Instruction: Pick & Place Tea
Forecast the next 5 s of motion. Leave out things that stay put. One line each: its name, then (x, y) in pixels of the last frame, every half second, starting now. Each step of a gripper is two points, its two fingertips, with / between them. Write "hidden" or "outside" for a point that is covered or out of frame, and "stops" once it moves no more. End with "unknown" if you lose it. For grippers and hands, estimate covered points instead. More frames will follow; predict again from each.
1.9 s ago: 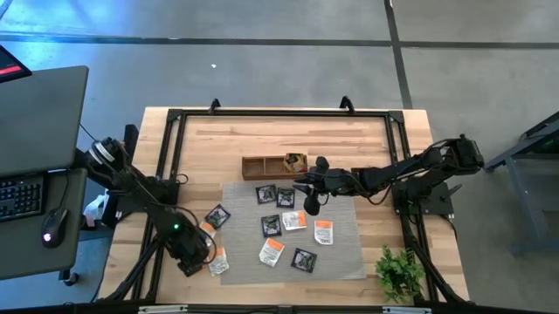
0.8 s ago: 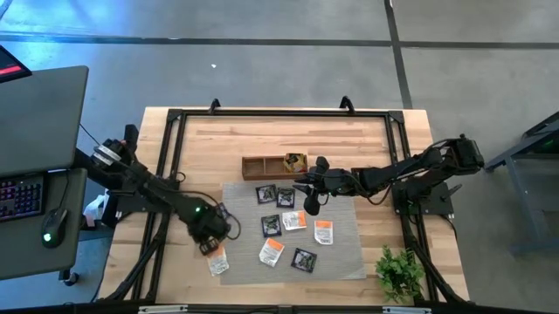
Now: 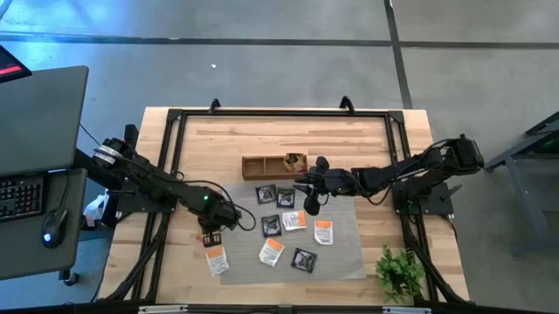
yellow-brown tea packet: (205, 235) hidden hidden (204, 236) hidden hidden (293, 164) stops
robot's left gripper: (212, 227)/(212, 229) (215, 223)/(213, 233) (212, 224)/(211, 234) (212, 230)/(212, 231) (229, 204)/(229, 205) (279, 163)/(279, 163) (296, 152)/(296, 152) (296, 157)/(296, 157) (294, 152)/(295, 158) (274, 143)/(276, 149) (228, 139)/(229, 142)
robot's right gripper: (293, 186)/(294, 182) (293, 186)/(294, 182) (293, 186)/(294, 182) (293, 186)/(294, 182) (292, 186)/(294, 182) (309, 173)/(312, 170) (331, 169)/(334, 166) (333, 169)/(336, 166) (330, 169)/(333, 166) (322, 170)/(325, 167) (316, 170)/(317, 169)

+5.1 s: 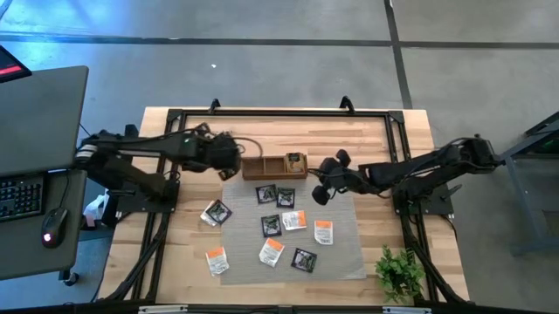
black tea packet: (286, 198) (286, 198) (285, 198) (285, 197) (284, 196) (286, 197) (288, 200) (289, 200) (279, 187) (261, 166) (249, 161)
robot's left gripper: (223, 145)/(225, 147) (226, 169)/(227, 170) (228, 175)/(229, 177) (229, 174)/(230, 176) (229, 174)/(230, 176) (229, 173)/(230, 175) (230, 173)/(230, 175) (230, 173)/(230, 175) (230, 173)/(230, 175) (231, 172)/(231, 174) (229, 167)/(230, 169)
robot's right gripper: (312, 173)/(312, 172) (283, 197)/(283, 196) (284, 195)/(286, 188) (288, 195)/(290, 188) (291, 195)/(291, 195) (281, 185)/(281, 185) (283, 195)/(283, 191) (288, 199)/(290, 190) (289, 199)/(289, 198) (260, 158)/(260, 158) (249, 155)/(249, 155)

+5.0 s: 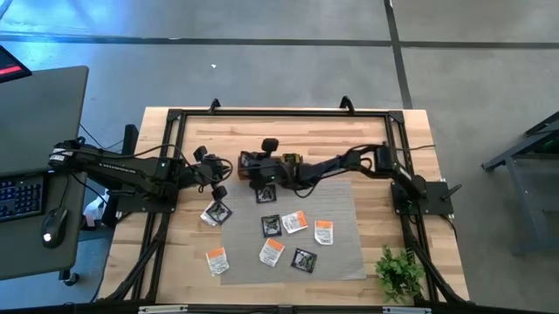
robot's left gripper: (229, 167)/(230, 169) (229, 168)/(230, 170) (229, 168)/(230, 170) (230, 171)/(231, 172) (226, 184)/(226, 186) (216, 195)/(218, 203) (213, 197)/(216, 205) (216, 198)/(219, 205) (221, 197)/(221, 197) (223, 196)/(223, 196) (226, 193)/(227, 200)
robot's right gripper: (249, 155)/(249, 155) (248, 157)/(248, 155) (248, 163)/(250, 155) (258, 190)/(259, 182) (263, 194)/(264, 186) stops

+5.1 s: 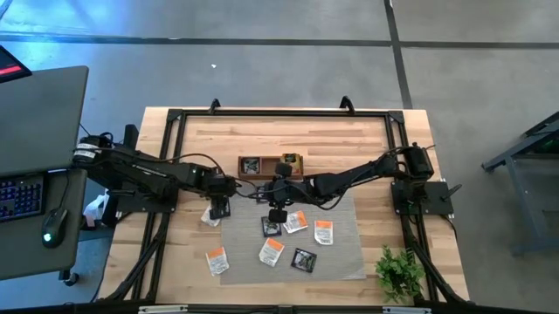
black tea packet: (220, 207) (221, 207) hidden hidden (250, 166) stops
robot's left gripper: (226, 193)/(227, 202) (224, 198)/(225, 202) (238, 184)/(238, 185) (251, 152)/(251, 152) (251, 156)/(251, 156) (253, 161)/(253, 161) (255, 160)/(255, 165) (243, 157)/(245, 164) (225, 155)/(229, 163) (242, 171)/(244, 179) (241, 173)/(243, 181)
robot's right gripper: (262, 196)/(263, 188) (262, 196)/(263, 189) (262, 196)/(263, 189) (262, 196)/(263, 189) (263, 198)/(264, 191) (264, 199)/(264, 191) (263, 199)/(264, 191) (263, 198)/(264, 191) (265, 199)/(267, 192) (267, 214)/(267, 207) (290, 248)/(289, 240)

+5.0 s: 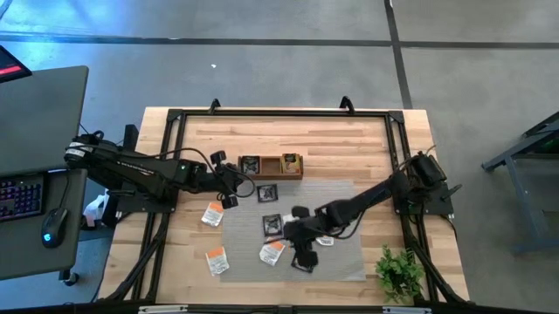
black tea packet: (304, 260) (304, 259) (303, 257) (302, 254) (298, 242) (273, 192) (269, 187) (265, 184) (263, 181) (255, 171) (243, 164)
robot's left gripper: (241, 173)/(243, 181) (241, 172)/(243, 180) (241, 171)/(243, 179) (241, 171)/(243, 179) (245, 175)/(247, 184) (256, 183)/(257, 191) (262, 183)/(263, 191) (264, 183)/(265, 190) (264, 187)/(264, 187) (255, 172)/(255, 172) (230, 161)/(230, 161)
robot's right gripper: (290, 248)/(289, 240) (303, 263)/(304, 254) (308, 261)/(309, 248) (311, 256)/(310, 252) (302, 236)/(302, 236) (273, 190)/(273, 190) (275, 183)/(275, 183) (270, 183)/(270, 183) (268, 187)/(267, 186) (271, 180)/(271, 174) (262, 166)/(263, 162)

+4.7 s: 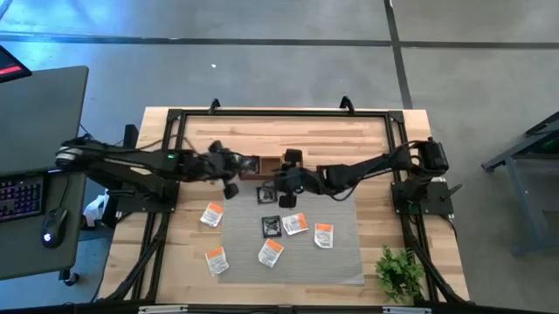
black tea packet: (249, 164) (239, 165) (239, 168) (240, 169) (242, 171) (244, 175) (246, 182) (248, 186) (248, 186) (248, 184) (247, 181)
robot's left gripper: (246, 166)/(246, 167) (232, 168)/(232, 168) (235, 171)/(235, 171) (235, 169)/(235, 170) (234, 165)/(235, 170) (234, 166)/(236, 175) (238, 165)/(240, 175) (244, 174)/(246, 184) (250, 179)/(251, 187) (250, 181)/(250, 181) (243, 167)/(243, 167)
robot's right gripper: (271, 177)/(272, 172) (259, 158)/(260, 154) (246, 169)/(246, 161) (247, 167)/(247, 164) (247, 167)/(247, 167) (253, 176)/(253, 176) (254, 181)/(254, 181) (256, 184)/(256, 184) (257, 184)/(257, 184) (257, 184)/(257, 183) (258, 182)/(258, 178)

